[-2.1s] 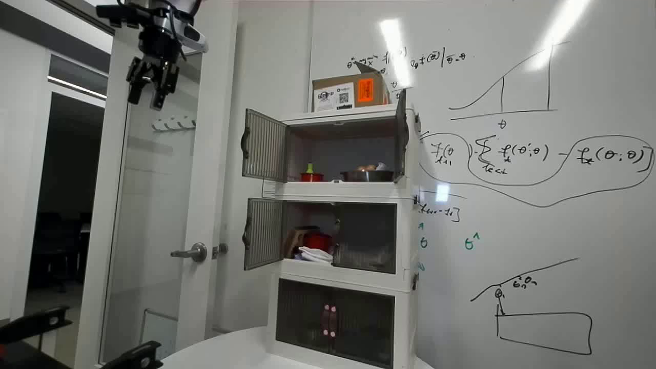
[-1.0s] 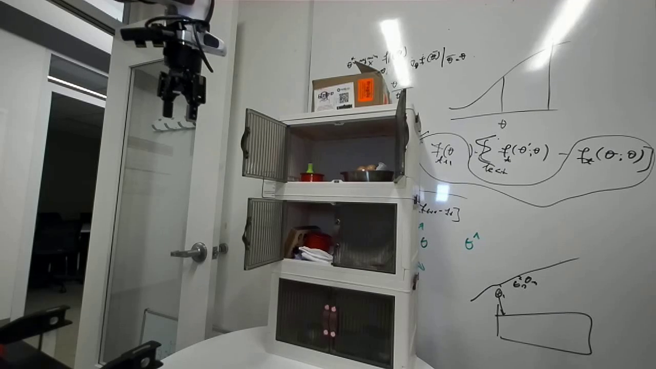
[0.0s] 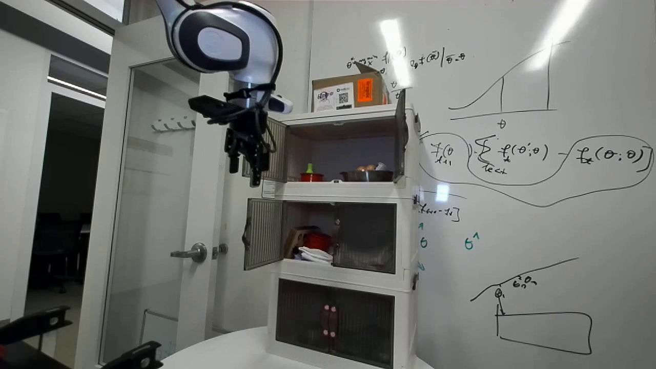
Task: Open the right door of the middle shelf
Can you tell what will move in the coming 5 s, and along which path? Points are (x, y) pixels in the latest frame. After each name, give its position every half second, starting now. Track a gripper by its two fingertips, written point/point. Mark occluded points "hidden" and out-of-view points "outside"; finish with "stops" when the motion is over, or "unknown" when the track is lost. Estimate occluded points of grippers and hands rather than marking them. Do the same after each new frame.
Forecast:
gripper: (255, 187)/(235, 175) (265, 211)/(244, 194) (273, 223)/(257, 199) (278, 231)/(264, 203) (278, 232)/(264, 203) (285, 231)/(270, 203) (304, 225)/(286, 201) (323, 233)/(301, 212) (331, 236)/(308, 217) (338, 236)/(313, 222) (338, 239)/(313, 228)

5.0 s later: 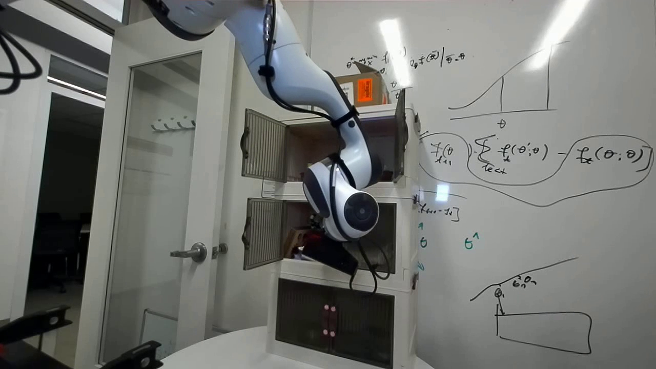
gripper: (338, 239)/(313, 228) (342, 237)/(316, 228) (339, 237)/(315, 229) (336, 233)/(325, 230) (333, 233)/(332, 233) (331, 235)/(330, 235) (331, 236)/(331, 236) (333, 237)/(332, 237) (341, 240)/(335, 237) (355, 244)/(334, 231) (360, 227)/(333, 209)

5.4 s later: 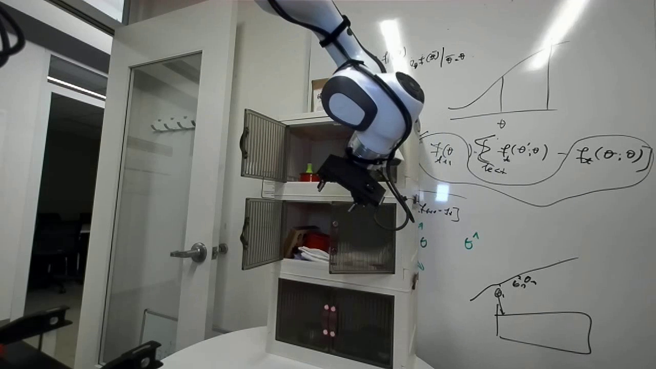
gripper: (348, 212)/(321, 194) (353, 199)/(327, 183) (347, 190)/(324, 174) (322, 191)/(302, 180) (332, 207)/(316, 198) (355, 191)/(341, 183) (351, 205)/(339, 197) (366, 217)/(352, 213) (385, 222)/(365, 224) (360, 216)/(338, 223) (339, 193)/(318, 202)

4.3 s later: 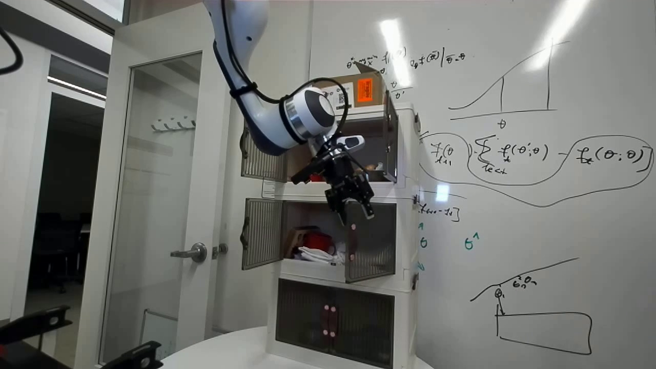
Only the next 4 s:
translucent gray cabinet door: (370, 241) (370, 241) (370, 241) (370, 241) (373, 241) (384, 243) (395, 245) stops
gripper: (372, 218)/(350, 225) (344, 203)/(322, 211) (331, 185)/(309, 189) (336, 201)/(312, 200) (345, 221)/(322, 218) (373, 234)/(348, 232) (398, 231)/(370, 230) (377, 229)/(351, 225) (322, 217)/(294, 208)

